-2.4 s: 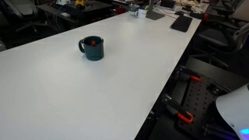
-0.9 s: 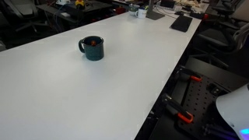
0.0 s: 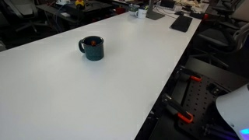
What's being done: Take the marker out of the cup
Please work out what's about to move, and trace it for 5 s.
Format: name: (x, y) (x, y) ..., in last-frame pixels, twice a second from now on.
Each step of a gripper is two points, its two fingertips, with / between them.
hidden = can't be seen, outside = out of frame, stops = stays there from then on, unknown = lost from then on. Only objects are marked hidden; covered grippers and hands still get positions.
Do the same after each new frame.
gripper: outside (109, 4)/(92, 4) (107, 13)/(91, 17) (105, 12)/(89, 17) (105, 15)/(90, 20) (99, 28)/(83, 34) (92, 34)/(79, 39) (93, 34)/(80, 39) (91, 36)/(79, 41) (94, 42)/(79, 50) (97, 43)/(83, 51)

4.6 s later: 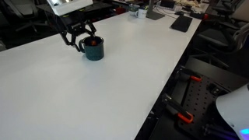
gripper: (94, 43)/(80, 51) (98, 43)/(83, 51) (97, 43)/(82, 51) (90, 36)/(74, 44) (97, 31)/(80, 40) (102, 34)/(85, 39) (103, 39)/(89, 42) (103, 39)/(89, 42) (101, 40)/(92, 42) (102, 40)/(90, 43) (102, 39)/(89, 42)

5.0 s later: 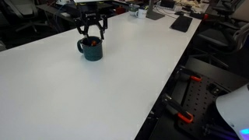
orange-capped marker: (92, 47) (92, 47) (91, 47) (90, 47) (89, 47) (90, 47) (91, 46) (92, 45) (92, 42) (94, 37) (101, 35)
gripper: (102, 39)/(89, 42) (100, 37)/(88, 40) (98, 38)/(86, 42) (96, 38)/(83, 42) (94, 40)/(83, 45) (93, 44)/(85, 47) (96, 46)/(90, 49) (97, 48)/(94, 50) (96, 44)/(93, 46) (93, 39)/(89, 40) (90, 26)/(86, 27)

